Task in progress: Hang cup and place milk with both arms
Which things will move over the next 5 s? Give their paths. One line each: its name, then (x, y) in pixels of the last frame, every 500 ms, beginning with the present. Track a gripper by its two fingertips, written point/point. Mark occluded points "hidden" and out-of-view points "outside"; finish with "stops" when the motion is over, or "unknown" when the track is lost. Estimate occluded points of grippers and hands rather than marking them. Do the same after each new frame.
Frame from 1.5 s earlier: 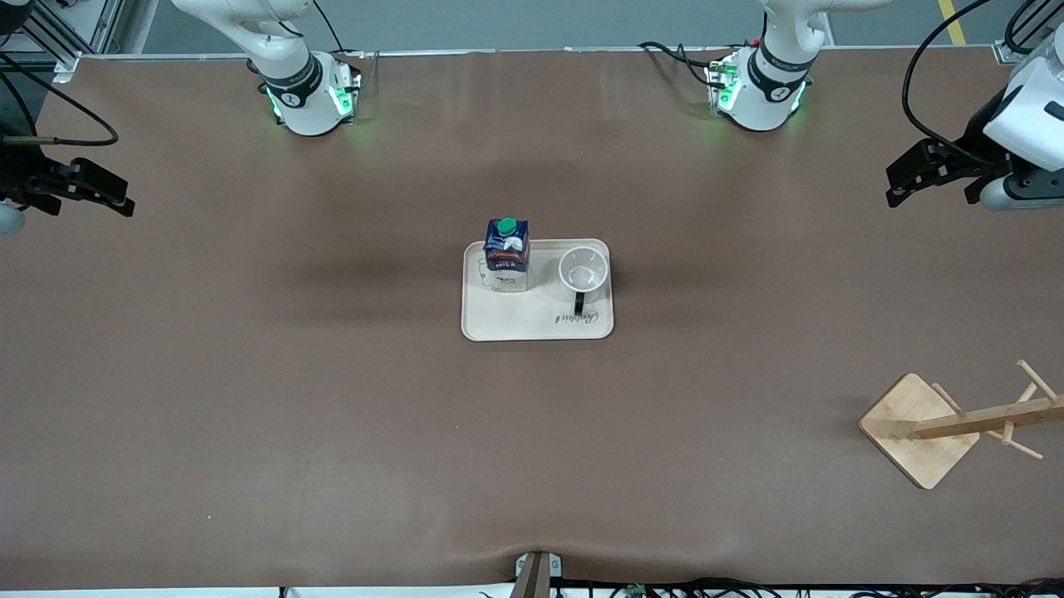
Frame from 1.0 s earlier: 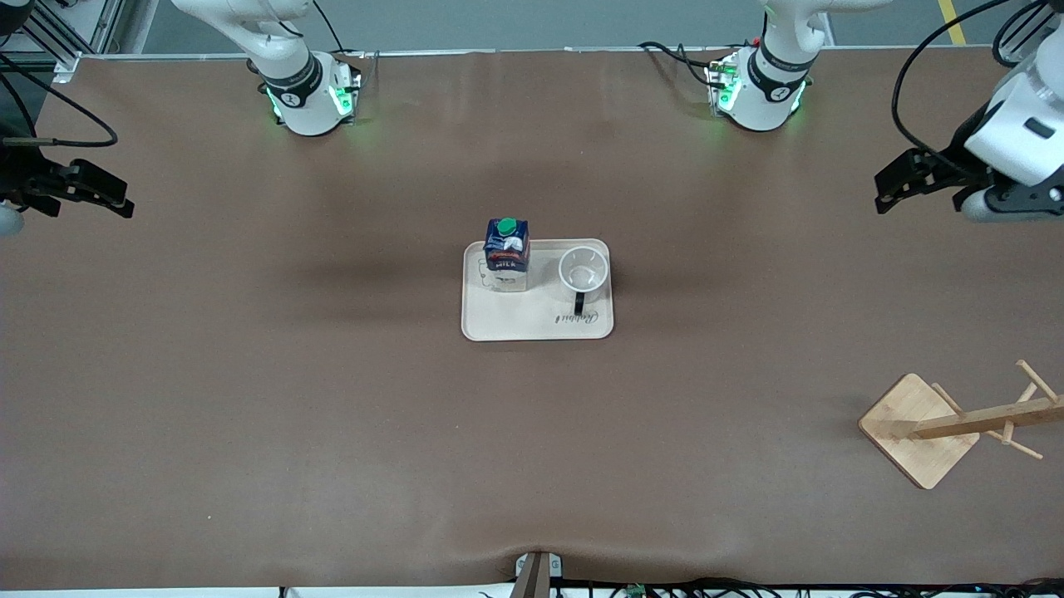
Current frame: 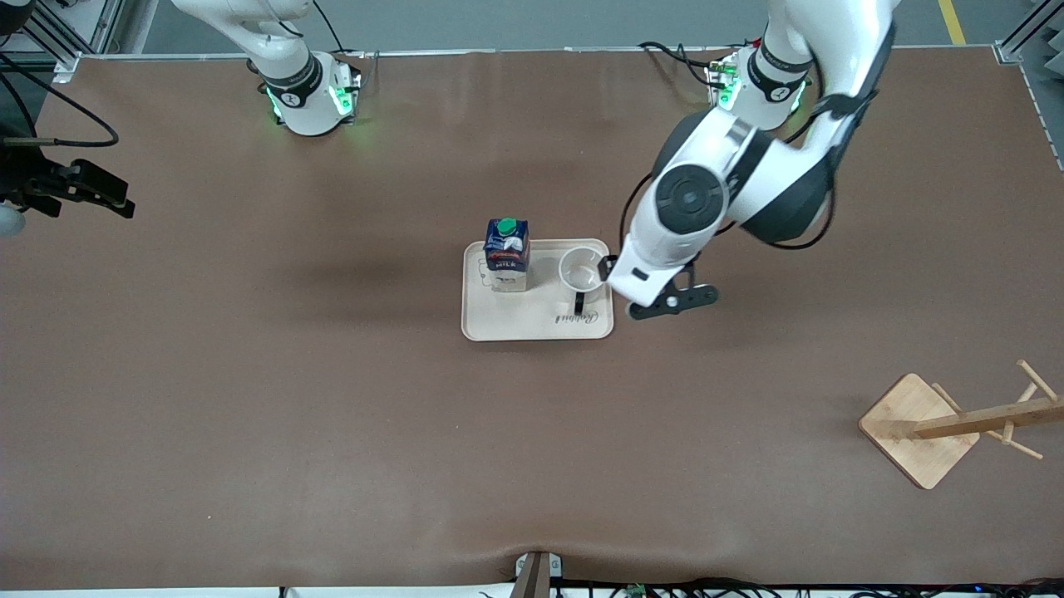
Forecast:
white smiley mug: (582, 272) hidden hidden hidden hidden (585, 277) (639, 287) (733, 294) (798, 304) (835, 307) (881, 311)
robot's left gripper: (619, 273)/(670, 262) (585, 278)/(631, 267) (578, 275)/(614, 268) (589, 274)/(605, 273) (594, 275)/(597, 274) (600, 267)/(603, 267) (665, 275)/(669, 275) (764, 286)/(768, 287) (834, 298)/(839, 298) (872, 302)/(876, 303) (933, 307)/(937, 308)
robot's right gripper: (61, 207)/(129, 209) (72, 216)/(138, 217) (76, 220)/(141, 221) (98, 234)/(160, 234) (104, 240)/(167, 238) (135, 241)/(194, 237) (240, 224)/(295, 225) (271, 224)/(326, 226) (347, 226)/(401, 233) (421, 234)/(472, 245) (472, 240)/(520, 251)

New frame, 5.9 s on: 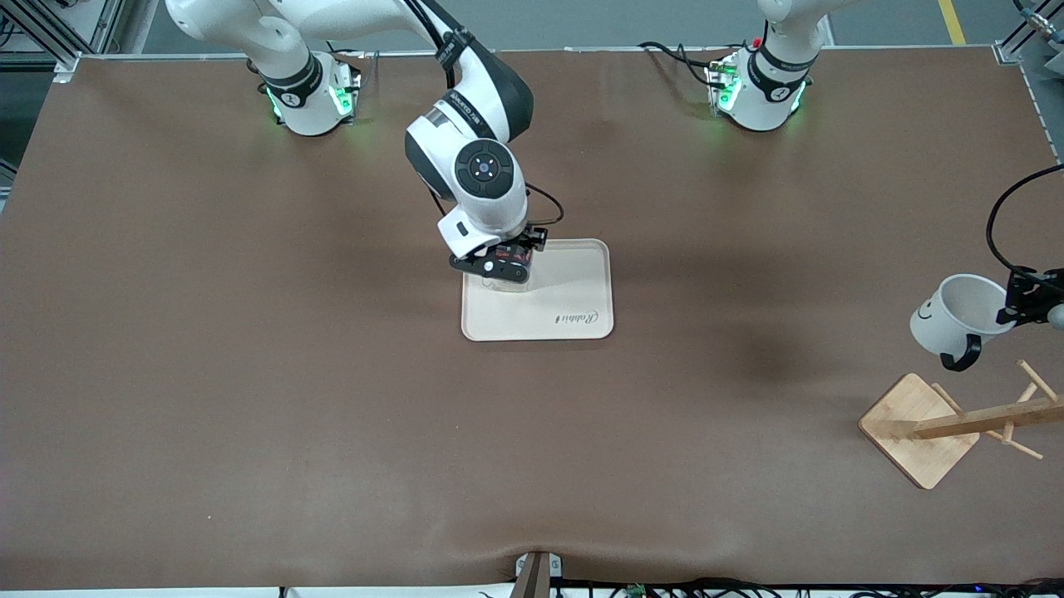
white smiley mug: (959, 317) (982, 314) (998, 316) (1010, 324) (1009, 347) (1000, 381) stops
blue and white milk carton: (509, 256) (443, 254) (326, 252) (247, 261) (236, 267) (239, 267) (244, 259) stops
robot's left gripper: (1002, 318)/(1007, 320) (1024, 316)/(1029, 318) (1046, 318)/(1050, 320) (1057, 325)/(1062, 328) outside (1062, 358)/outside (1040, 356)/outside (1024, 341)/outside (990, 326)/(1053, 321) (945, 294)/(1011, 286) (936, 257)/(1007, 251)
robot's right gripper: (490, 238)/(526, 246) (444, 231)/(479, 244) (285, 235)/(319, 247) (195, 249)/(228, 259) (207, 253)/(236, 259) (201, 261)/(228, 265) (192, 255)/(239, 262) (181, 251)/(229, 259) (119, 251)/(179, 256) (52, 241)/(123, 244) (65, 231)/(134, 227)

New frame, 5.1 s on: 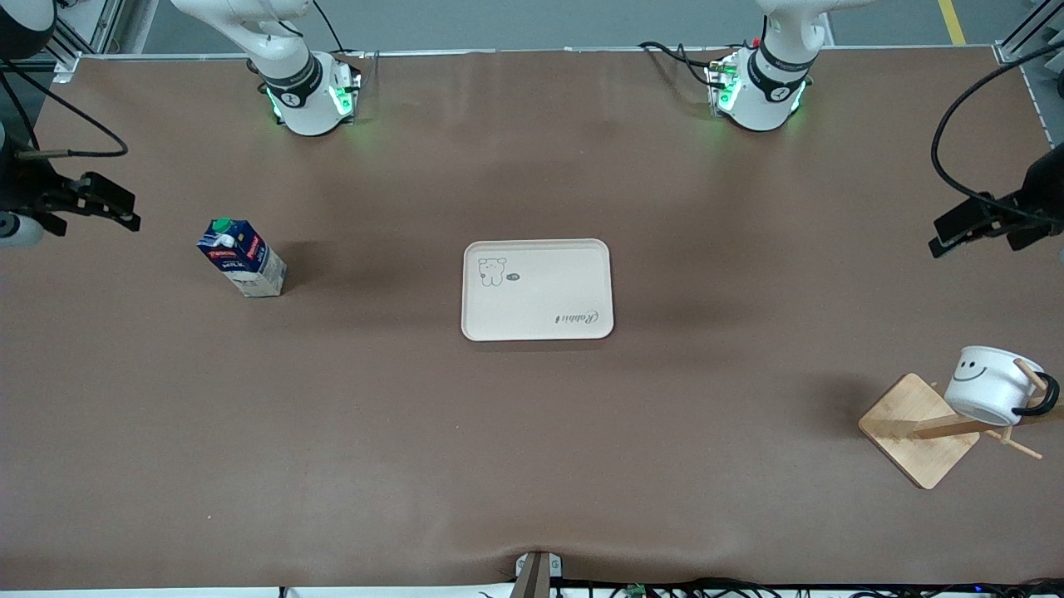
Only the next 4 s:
robot's left gripper: (936, 248)/(1008, 242) (928, 198)/(1000, 190) (929, 194)/(1001, 186) (936, 198)/(1010, 190) (937, 199)/(1011, 191) (936, 204)/(1011, 196) (921, 214)/(994, 208) (909, 213)/(980, 208) (911, 213)/(982, 208)
robot's right gripper: (67, 225)/(134, 221) (41, 194)/(112, 189) stops

